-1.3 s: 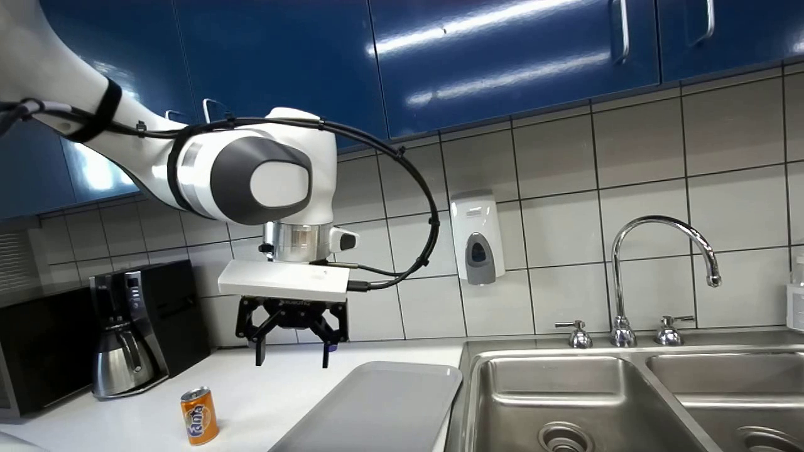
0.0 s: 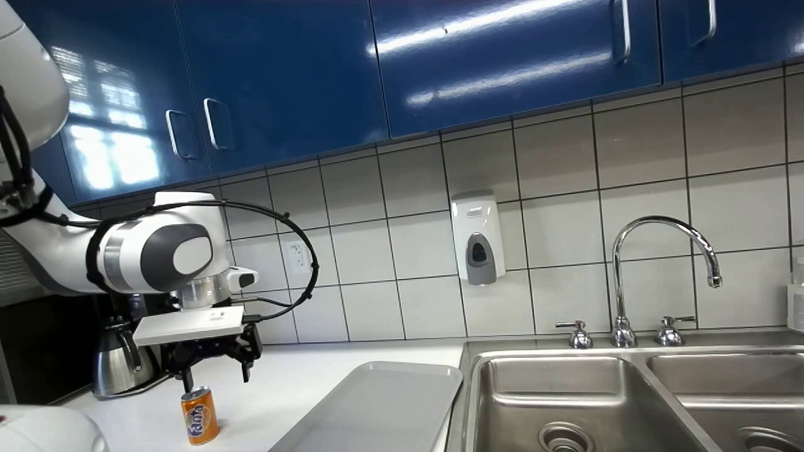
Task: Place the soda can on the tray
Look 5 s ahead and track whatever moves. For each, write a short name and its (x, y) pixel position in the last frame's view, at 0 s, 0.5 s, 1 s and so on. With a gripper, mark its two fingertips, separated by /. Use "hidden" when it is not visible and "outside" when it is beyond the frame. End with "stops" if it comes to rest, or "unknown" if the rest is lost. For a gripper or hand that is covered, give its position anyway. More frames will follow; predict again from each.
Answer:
orange Fanta can: (200, 416) (200, 416) (200, 416) (200, 416) (200, 416) (200, 416) (200, 416) (200, 416) (199, 413) (196, 395) (225, 365)
gripper: (245, 378)/(193, 390) (232, 374)/(182, 387) (211, 374)/(163, 389) (214, 372)/(169, 389) (209, 381)/(165, 399) (221, 391)/(179, 408) (221, 399)/(179, 416) (220, 402)/(178, 419) (215, 407)/(186, 418) (210, 391)/(181, 400) (234, 357)/(206, 364)

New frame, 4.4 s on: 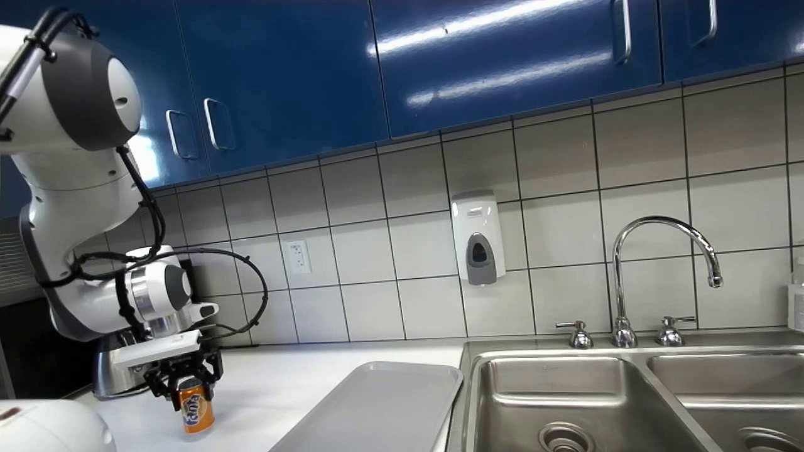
orange Fanta can: (195, 404) (216, 369) (262, 355) (307, 357) (334, 374) (357, 391) (362, 405) (365, 419) (366, 424) stops
gripper: (210, 399)/(181, 408) (225, 360)/(197, 368) (278, 347)/(251, 355) (325, 350)/(299, 357) (356, 369)/(328, 375) (372, 386)/(342, 393) (379, 401)/(348, 406) (380, 417)/(350, 421) (381, 423)/(350, 427) (388, 419)/(343, 426) (385, 381)/(339, 390)

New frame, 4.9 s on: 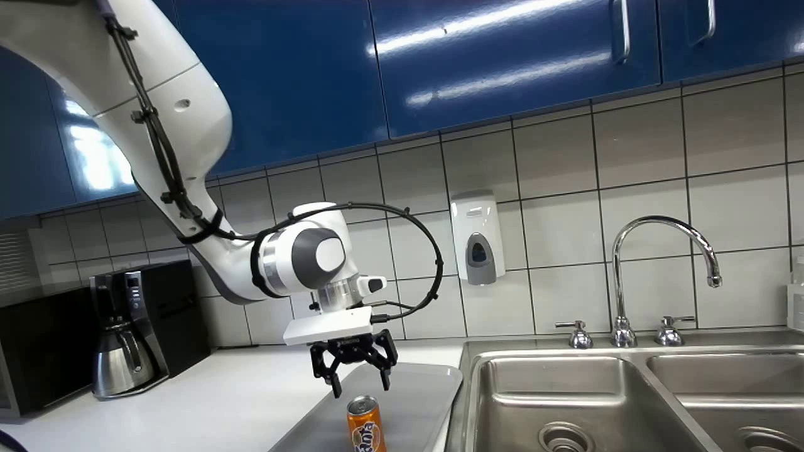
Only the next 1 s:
gripper: (386, 388)/(340, 397) (371, 364)/(323, 373) (354, 369)/(301, 379)

